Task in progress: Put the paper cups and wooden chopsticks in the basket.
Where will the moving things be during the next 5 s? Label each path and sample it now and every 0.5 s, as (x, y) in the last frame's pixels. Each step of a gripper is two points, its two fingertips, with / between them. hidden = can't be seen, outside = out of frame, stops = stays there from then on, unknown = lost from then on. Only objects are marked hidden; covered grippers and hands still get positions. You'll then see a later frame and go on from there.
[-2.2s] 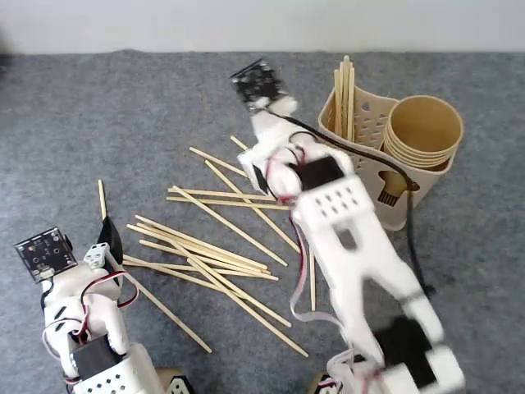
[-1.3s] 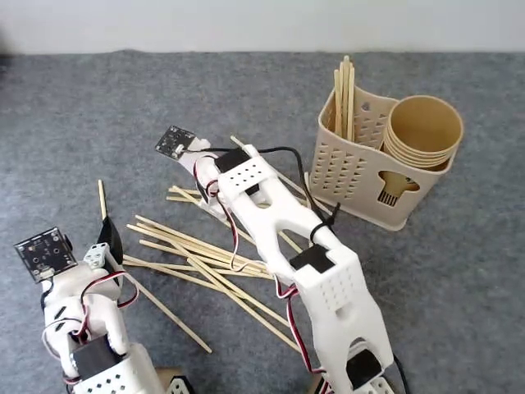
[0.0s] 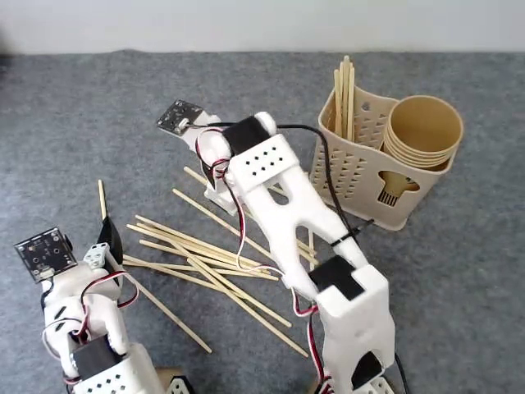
wooden chopstick: (250, 212) (263, 218) (281, 185) (314, 126) (360, 79) (373, 65) (368, 92) (366, 120) stops
wooden chopstick: (250, 216) (265, 225) (281, 188) (314, 126) (359, 79) (371, 65) (366, 92) (363, 120) stops
left gripper: (107, 216)/(103, 220) (107, 216)/(103, 220) (107, 216)/(103, 220) (107, 216)/(103, 220) (109, 215)/(105, 220) (112, 214)/(108, 218) (112, 214)/(108, 218) (108, 214)/(104, 218) (97, 214)/(94, 218) stops
right gripper: (233, 206)/(237, 200) (238, 205)/(242, 199) (264, 173)/(270, 168) (308, 108)/(317, 105) (358, 63)/(370, 63) (376, 44)/(387, 45) (358, 63)/(376, 62) (307, 105)/(334, 100) (219, 175)/(242, 164) (228, 189)/(248, 174) (233, 195)/(251, 178)

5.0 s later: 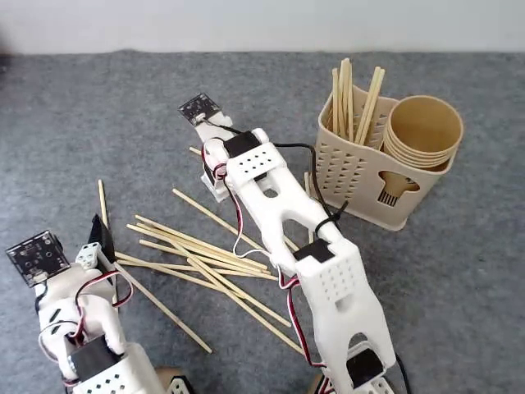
wooden chopstick: (249, 176) (249, 176) (237, 193) (243, 202) (227, 280) stops
wooden chopstick: (253, 207) (253, 207) (253, 207) (253, 209) (259, 217) (276, 236) (268, 222) (267, 212) (265, 213) (264, 214) (261, 213)
right gripper: (233, 195)/(251, 178) (234, 195)/(250, 178) (238, 197)/(243, 191) (240, 199)/(244, 195) (240, 194)/(244, 189) (239, 217)/(254, 203) (237, 225)/(251, 210) (242, 219)/(252, 208) (245, 219)/(261, 204) (236, 236)/(255, 216) (237, 232)/(254, 214)

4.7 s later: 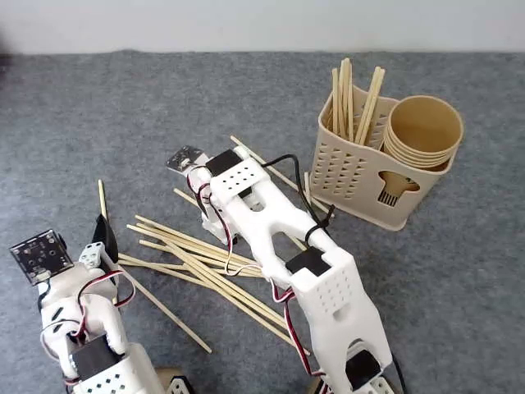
wooden chopstick: (262, 215) (259, 211) (246, 212) (239, 206) (232, 201) (264, 162) (305, 116) (347, 70) (340, 129) (335, 138) (335, 138)
wooden chopstick: (230, 227) (231, 225) (243, 216) (236, 208) (230, 201) (263, 162) (305, 116) (347, 70) hidden (352, 126) (352, 126)
left gripper: (101, 214)/(98, 218) (101, 214)/(98, 218) (101, 214)/(98, 218) (101, 214)/(98, 218) (102, 214)/(98, 218) (104, 214)/(101, 218) (106, 214)/(103, 218) (109, 213)/(106, 218) (109, 213)/(106, 218) (128, 219)/(124, 223) (133, 227)/(129, 230)
right gripper: (234, 235)/(253, 214) (240, 231)/(255, 213) (245, 221)/(250, 215) (240, 216)/(246, 211) (236, 211)/(241, 206) (264, 163)/(271, 159) (300, 104)/(309, 102) (336, 45)/(348, 44) (325, 120)/(354, 117) (319, 198)/(346, 192) (310, 231)/(334, 222)

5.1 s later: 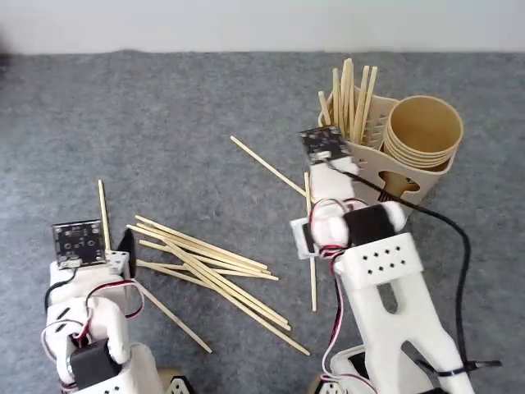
wooden chopstick: (228, 280) (228, 280) (228, 282) (223, 263) (220, 230) (209, 170) (221, 204) (217, 212) stops
wooden chopstick: (228, 285) (228, 285) (228, 285) (236, 282) (249, 277) (251, 280) (236, 285) stops
wooden chopstick: (247, 309) (247, 309) (245, 307) (250, 304) (259, 295) (246, 291) (241, 295) stops
wooden chopstick: (189, 268) (189, 268) (189, 268) (200, 252) (212, 220) (210, 149) (250, 102) (330, 80) (360, 91) (358, 116) (358, 120)
wooden chopstick: (180, 276) (180, 276) (180, 276) (194, 255) (209, 220) (209, 149) (248, 101) (330, 80) (361, 91) (360, 116) (360, 120)
left gripper: (130, 228)/(126, 231) (112, 250)/(108, 253) stops
right gripper: (307, 236)/(331, 226) (233, 283)/(249, 264) (217, 297)/(231, 273) (221, 276)/(230, 262) (221, 236)/(227, 229) (224, 177)/(233, 172) (254, 117)/(265, 114) (323, 75)/(335, 73) (351, 95)/(365, 94) (340, 108)/(372, 102) (303, 171)/(332, 162)

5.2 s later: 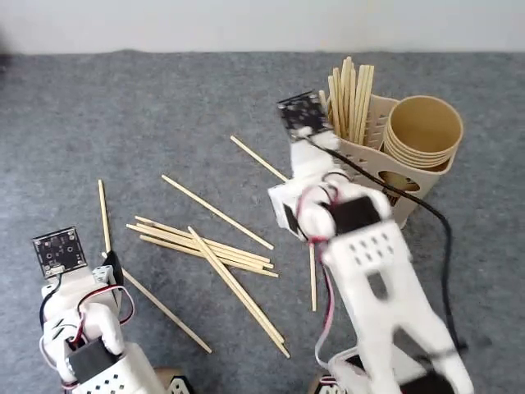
wooden chopstick: (282, 176) (282, 176) (282, 176) (280, 181) (254, 187) (241, 162) (278, 117) (347, 70) (360, 94) (362, 116) (353, 80)
wooden chopstick: (310, 241) (310, 241) (310, 241) (304, 244) (260, 261) (248, 263) (258, 262) (264, 262) stops
right gripper: (287, 199)/(313, 189) (264, 183)/(286, 171) (267, 176)/(288, 164) (272, 177)/(278, 172) (245, 181)/(251, 176) (235, 159)/(241, 154) (271, 109)/(279, 105) (337, 46)/(348, 44) (350, 67)/(362, 66) (355, 105)/(366, 105) (349, 63)/(360, 63)

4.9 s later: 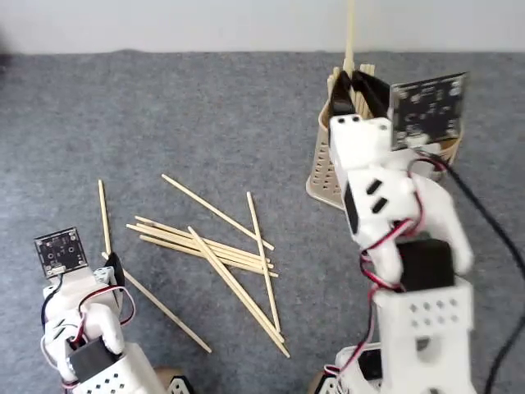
wooden chopstick: (348, 86) (375, 57) (370, 103) (368, 121) stops
wooden chopstick: (236, 285) (236, 285) (236, 285) (236, 285) (236, 285) (231, 289) (246, 287) (244, 288) (232, 285) (246, 268) (257, 238)
wooden chopstick: (241, 295) (241, 295) (241, 295) (241, 295) (241, 295) (237, 300) (243, 302) (243, 302) (235, 295) (244, 273) (285, 194)
right gripper: (344, 71)/(355, 71) (372, 33)/(381, 33) (290, 130)/(311, 124) (236, 217)/(257, 202) (218, 285)/(234, 264) (218, 285)/(229, 269) (224, 278)/(232, 268) (221, 283)/(235, 267) (228, 291)/(234, 283) (227, 260)/(233, 254) (264, 163)/(273, 158)

